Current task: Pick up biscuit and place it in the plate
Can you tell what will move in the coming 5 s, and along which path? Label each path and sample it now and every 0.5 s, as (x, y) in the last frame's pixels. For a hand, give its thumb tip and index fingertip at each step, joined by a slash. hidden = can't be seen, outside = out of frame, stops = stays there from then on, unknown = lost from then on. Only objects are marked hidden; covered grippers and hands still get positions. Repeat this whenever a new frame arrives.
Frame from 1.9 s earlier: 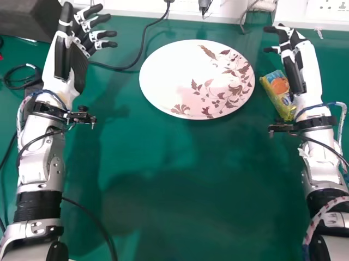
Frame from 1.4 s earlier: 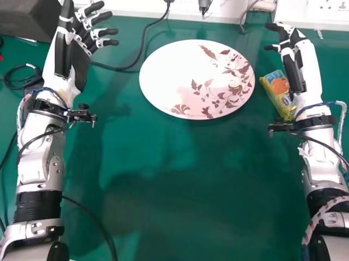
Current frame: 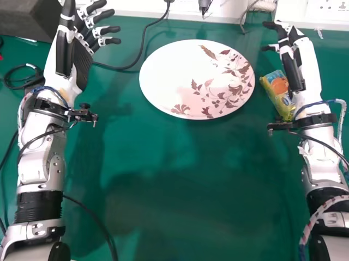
left robot hand: (70, 0)/(105, 2) (70, 0)/(106, 1) (71, 0)/(106, 1) (71, 3)/(104, 5) (69, 19)/(98, 20) (67, 25)/(94, 24) (66, 30)/(91, 29) (64, 32)/(93, 30) (58, 30)/(91, 28) (51, 27)/(89, 26) (47, 26)/(87, 26)
right robot hand: (281, 29)/(264, 24) (280, 30)/(263, 24) (280, 31)/(263, 24) (280, 27)/(265, 20) (276, 12)/(274, 2) (255, 21)/(264, 11) (240, 31)/(260, 21) (233, 40)/(267, 9) (234, 43)/(272, 7) (236, 47)/(273, 16) (237, 53)/(272, 27)

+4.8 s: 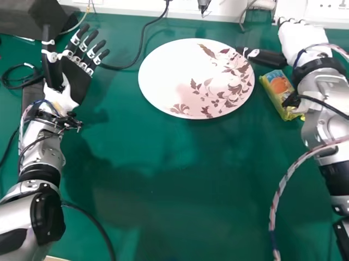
yellow biscuit packet: (281, 95) (281, 95) (281, 95) (281, 95) (281, 94) (281, 94) (281, 94) (281, 93) (282, 93) (283, 92) (287, 91)
left robot hand: (47, 26)/(87, 26) (46, 28)/(87, 26) (43, 28)/(85, 26) (43, 28)/(85, 26) (43, 28)/(85, 26) (43, 28)/(85, 27) (40, 29)/(84, 27) (39, 28)/(84, 26) (35, 26)/(84, 24) (29, 24)/(81, 20) (20, 21)/(75, 14)
right robot hand: (237, 50)/(274, 23) (238, 58)/(270, 34) (244, 61)/(276, 41) (246, 68)/(281, 49) (247, 76)/(284, 57) (250, 84)/(289, 65) (257, 89)/(296, 71) (257, 93)/(296, 76) (256, 98)/(293, 81) (258, 101)/(293, 84) (265, 100)/(300, 85)

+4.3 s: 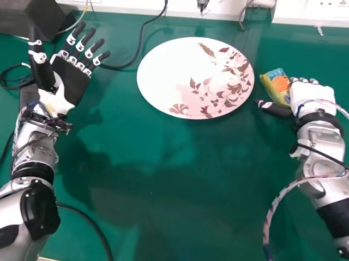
yellow biscuit packet: (282, 93) (286, 92) (290, 90) (290, 90) (290, 89) (292, 88) (295, 87) (296, 85) (297, 84) (296, 83) (293, 81)
left robot hand: (33, 26)/(83, 23) (23, 22)/(78, 17) (14, 19)/(72, 10) (13, 19)/(70, 11) (12, 19)/(68, 11) (13, 19)/(67, 12) (14, 18)/(67, 12) (17, 18)/(68, 13) (22, 17)/(71, 13) stops
right robot hand: (255, 102)/(291, 83) (262, 100)/(297, 85) (269, 99)/(304, 86) (271, 99)/(304, 87) (272, 98)/(304, 88) (277, 95)/(306, 86) (283, 91)/(308, 84) (287, 87)/(309, 83) (287, 86)/(310, 81) (287, 85)/(311, 80) (284, 83)/(309, 79)

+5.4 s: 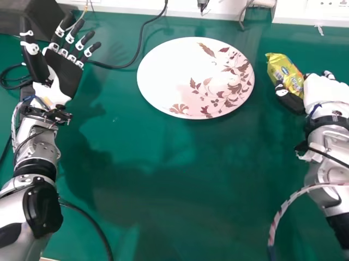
yellow biscuit packet: (288, 78) (286, 74) (281, 66) (277, 62) (271, 57) (264, 48) (251, 42) (235, 35) (224, 33) (215, 33) (207, 33)
right robot hand: (279, 82)/(304, 77) (276, 78)/(303, 73) (271, 70)/(298, 64) (267, 67)/(295, 60) (262, 61)/(290, 54) (256, 54)/(283, 46) (242, 48)/(269, 37) (227, 42)/(254, 29) (215, 40)/(240, 26) (208, 40)/(231, 25) (200, 41)/(223, 24)

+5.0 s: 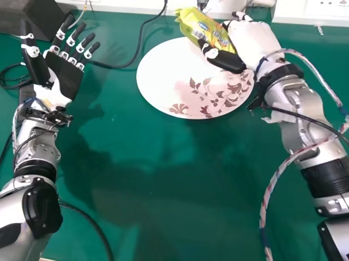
yellow biscuit packet: (207, 33) (199, 40) (196, 44) (198, 53) (196, 58) (195, 64) (194, 68) (193, 70) (193, 70) (192, 71) (193, 75)
right robot hand: (200, 41)/(223, 24) (194, 48)/(214, 32) (191, 52)/(210, 36) (193, 59)/(211, 45) (193, 65)/(209, 49) (192, 71)/(207, 55) (190, 75)/(206, 59) (190, 77)/(204, 61) (189, 77)/(204, 61) (188, 77)/(203, 61) (185, 80)/(201, 65)

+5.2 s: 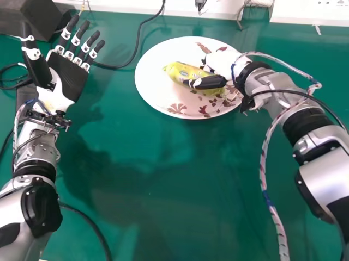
left robot hand: (25, 22)/(77, 16) (25, 22)/(77, 16) (26, 22)/(79, 15) (28, 21)/(80, 15) (29, 21)/(81, 15) (30, 20)/(80, 14) (31, 18)/(80, 14) (30, 18)/(80, 13) (32, 18)/(81, 12) stops
right robot hand: (184, 82)/(201, 67) (183, 84)/(200, 66) (181, 86)/(196, 66) (179, 85)/(194, 63) (177, 83)/(191, 60) (176, 78)/(190, 53) (174, 72)/(189, 47) (176, 66)/(191, 39) (177, 61)/(191, 32) (179, 53)/(191, 21) (179, 49)/(190, 13)

